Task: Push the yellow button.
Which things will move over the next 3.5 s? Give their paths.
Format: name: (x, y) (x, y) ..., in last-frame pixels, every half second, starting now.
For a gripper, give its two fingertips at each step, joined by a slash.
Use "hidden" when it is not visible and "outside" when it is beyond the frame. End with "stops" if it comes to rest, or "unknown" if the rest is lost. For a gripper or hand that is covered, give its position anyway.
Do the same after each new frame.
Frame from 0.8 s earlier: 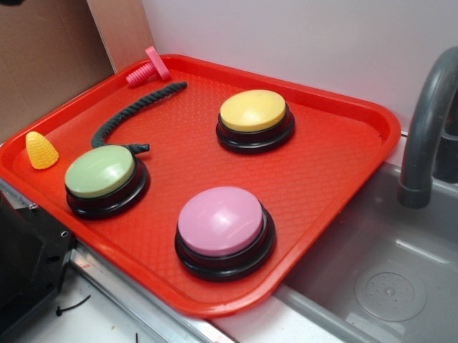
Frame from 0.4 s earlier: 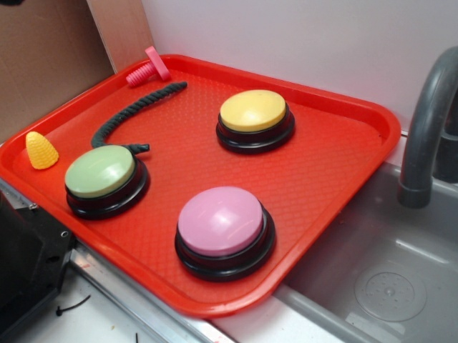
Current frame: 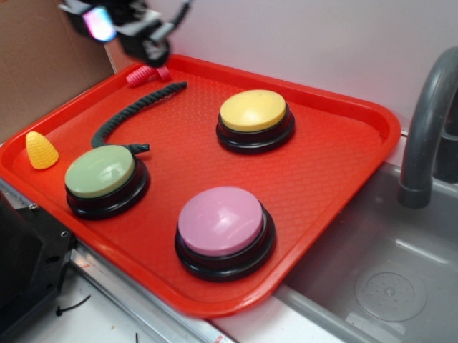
robot's right gripper: (108, 45)/(149, 63) (218, 84)/(255, 95) (231, 102)/(265, 121) (237, 109)/(268, 134) (210, 71)/(246, 90) (181, 49)/(220, 64) (170, 33)/(210, 45) (162, 9)/(206, 27)

